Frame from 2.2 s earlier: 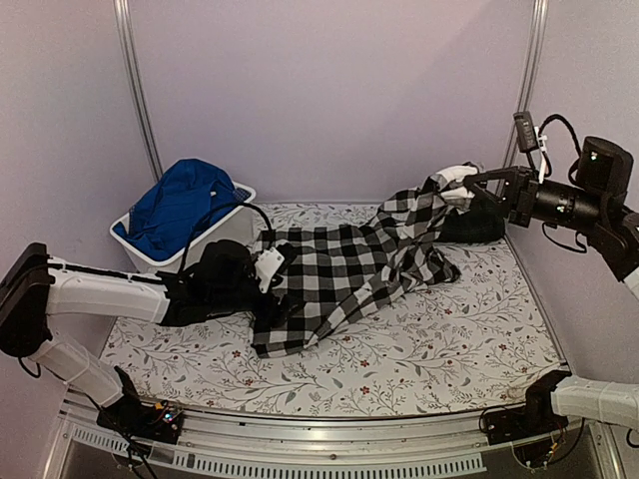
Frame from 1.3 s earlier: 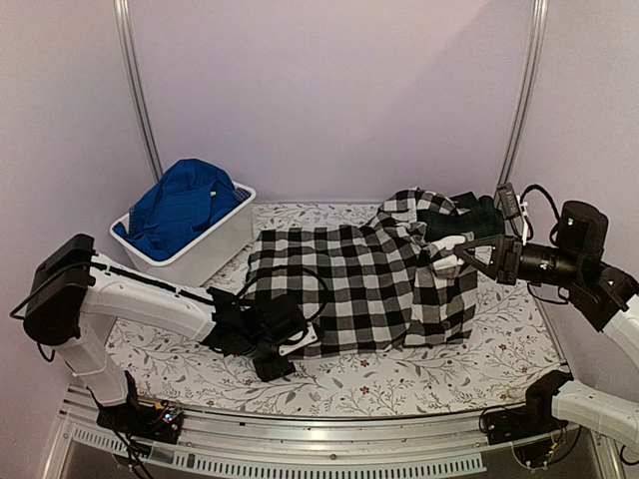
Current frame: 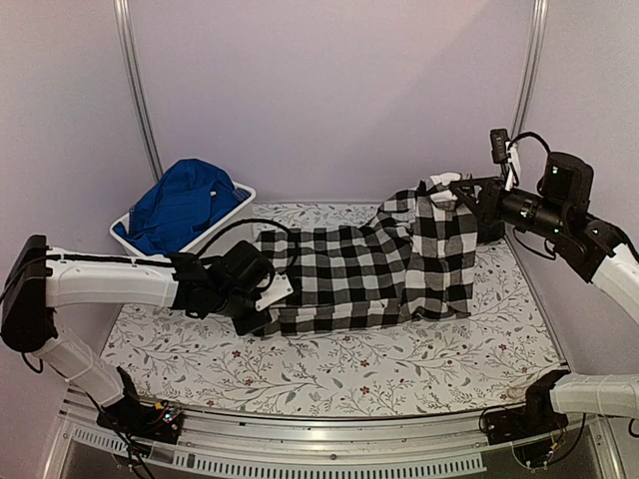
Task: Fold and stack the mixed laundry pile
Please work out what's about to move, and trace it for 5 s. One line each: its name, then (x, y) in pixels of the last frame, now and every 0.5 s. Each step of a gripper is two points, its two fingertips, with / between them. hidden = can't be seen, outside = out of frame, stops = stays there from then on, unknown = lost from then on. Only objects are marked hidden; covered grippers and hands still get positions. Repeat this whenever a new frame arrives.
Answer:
black and white checked shirt: (369, 267) (365, 267) (362, 268) (357, 271) (351, 275) (348, 275) (348, 276) (350, 273) (351, 273) (352, 279) (351, 283)
robot's left gripper: (263, 311)/(263, 311) (258, 295)/(258, 295) (258, 298)/(258, 298) (256, 301)/(256, 301) (243, 256)/(265, 285) (264, 215)/(296, 241) (248, 207)/(282, 228) (249, 234)/(278, 250) (278, 277)/(301, 293) (271, 309)/(288, 317) (260, 305)/(278, 314)
robot's right gripper: (451, 186)/(453, 186) (423, 172)/(425, 171) (393, 171)/(395, 170) (373, 176)/(374, 175) (354, 211)/(355, 210) (342, 214)/(343, 214) (308, 240)/(310, 240) (338, 278)/(350, 277) (386, 268)/(402, 270) (393, 307)/(405, 311) (437, 273)/(448, 278)

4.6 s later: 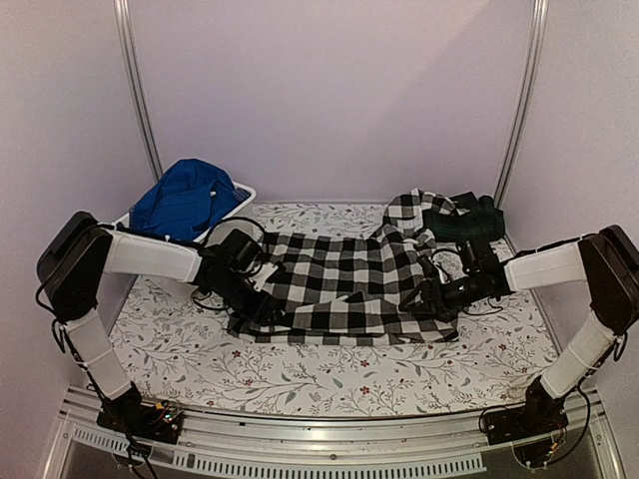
robot's left gripper: (263, 313)/(281, 322) (258, 300)/(276, 310) (256, 295)/(270, 304) (255, 274)/(272, 284) (254, 275)/(272, 284) (249, 286)/(264, 292) (244, 295)/(260, 302) (242, 269)/(261, 283) (253, 323)/(264, 337) (258, 316)/(261, 320) (266, 245)/(266, 246)
robot's right gripper: (401, 307)/(413, 313) (438, 288)/(447, 293) (438, 291)/(452, 298) (446, 258)/(456, 261) (438, 271)/(443, 273) (463, 286)/(463, 286) (474, 278)/(477, 279) (453, 257)/(469, 263) (434, 312)/(453, 319) (435, 318)/(454, 327) (432, 329)/(448, 335)

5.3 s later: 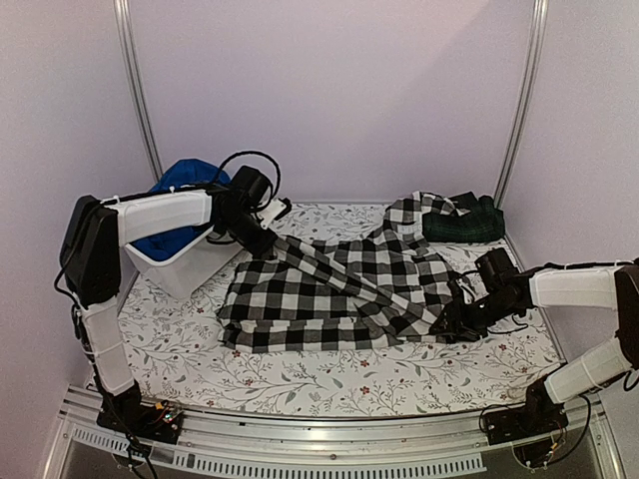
black and white checked shirt: (352, 288) (352, 287) (353, 287) (353, 287) (354, 287) (354, 287) (355, 293) (358, 308) (361, 315) stops
robot's left gripper: (266, 247)/(266, 248) (266, 242)/(267, 243) (259, 250)/(260, 250) (252, 288)/(252, 289) (237, 283)/(247, 301) (263, 266)/(270, 276) (264, 324)/(268, 331) (267, 357)/(270, 363) (246, 251)/(273, 272) (252, 216)/(283, 224) (246, 243)/(270, 246)
robot's right gripper: (430, 332)/(443, 337) (443, 290)/(444, 290) (433, 331)/(439, 331) (443, 327)/(460, 323) (438, 306)/(465, 301) (397, 277)/(415, 279) (402, 312)/(417, 313) (414, 340)/(430, 343) (430, 253)/(450, 261) (428, 245)/(448, 248) (429, 252)/(444, 254)

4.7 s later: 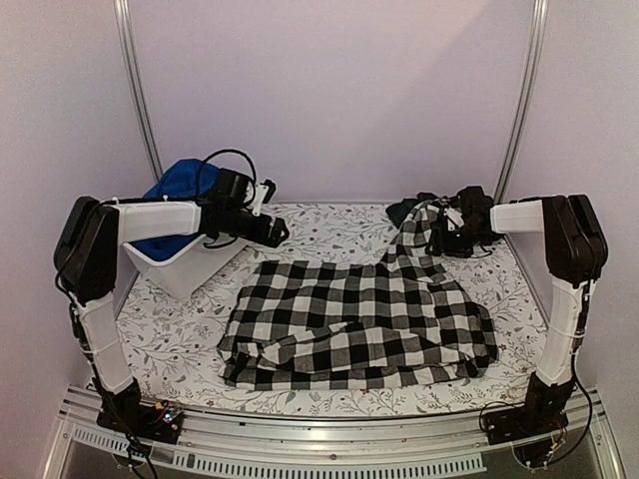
robot's left gripper: (257, 227)/(287, 235) (245, 240)/(266, 243) (256, 250)/(271, 252) (264, 259)/(271, 260) (269, 259)/(269, 259) (265, 249)/(265, 249) (256, 268)/(256, 268) (253, 287)/(253, 287) (252, 305)/(252, 305) (263, 303)/(263, 303) (260, 319)/(260, 320)
robot's right gripper: (427, 251)/(446, 253) (431, 252)/(443, 253) (429, 250)/(439, 252) (429, 237)/(429, 237) (431, 228)/(432, 228) (439, 215)/(440, 215) (442, 243)/(443, 243) (445, 287)/(445, 287) (445, 302)/(446, 302) (457, 276)/(458, 276) (449, 310)/(450, 311)

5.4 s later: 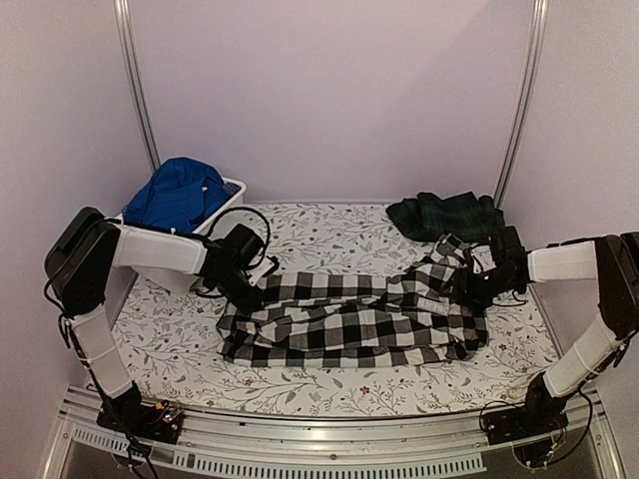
robot's left gripper: (246, 298)/(259, 309) (232, 233)/(264, 255) (225, 212)/(262, 226) (225, 200)/(263, 213) (283, 192)/(311, 228) (355, 215)/(367, 253) (382, 283)/(382, 284) (452, 311)/(452, 312) (370, 278)/(371, 279) (315, 287)/(315, 287) (300, 290)/(303, 290)
robot's right gripper: (440, 292)/(457, 300) (463, 236)/(482, 245) (458, 245)/(473, 251) (457, 228)/(457, 228) (407, 193)/(408, 193) (373, 235)/(373, 235) (381, 248)/(387, 233) (409, 226)/(420, 224) (408, 239)/(422, 240) (405, 251)/(418, 252) (386, 291)/(397, 291)

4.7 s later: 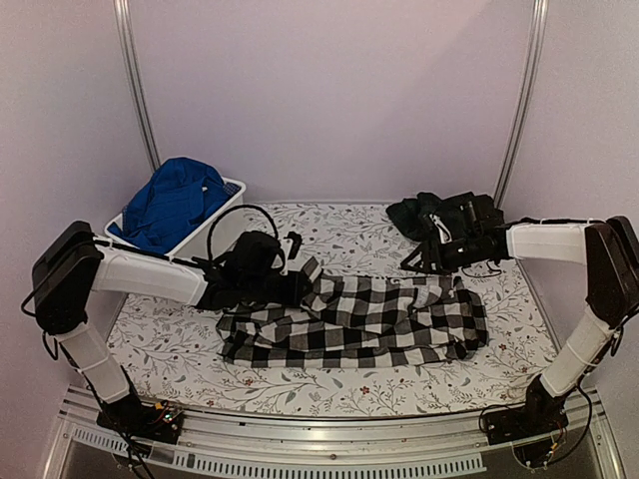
black and white checked shirt: (353, 320) (353, 322) (353, 322) (352, 329) stops
robot's left gripper: (309, 287)/(310, 287) (273, 297)/(288, 296) (295, 272)/(310, 274) (289, 304)/(300, 307) (301, 344)/(311, 348) (315, 306)/(327, 312) (309, 319)/(321, 325) (308, 320)/(320, 331) (342, 359)/(350, 375) (338, 390)/(341, 401) (326, 308)/(338, 324)
robot's right gripper: (401, 267)/(413, 268) (385, 304)/(395, 304) (394, 288)/(408, 287) (390, 313)/(403, 313) (363, 269)/(377, 267) (425, 261)/(439, 261) (434, 276)/(444, 277) (450, 258)/(466, 262) (452, 273)/(465, 278) (453, 272)/(454, 272) (453, 271)/(453, 272)

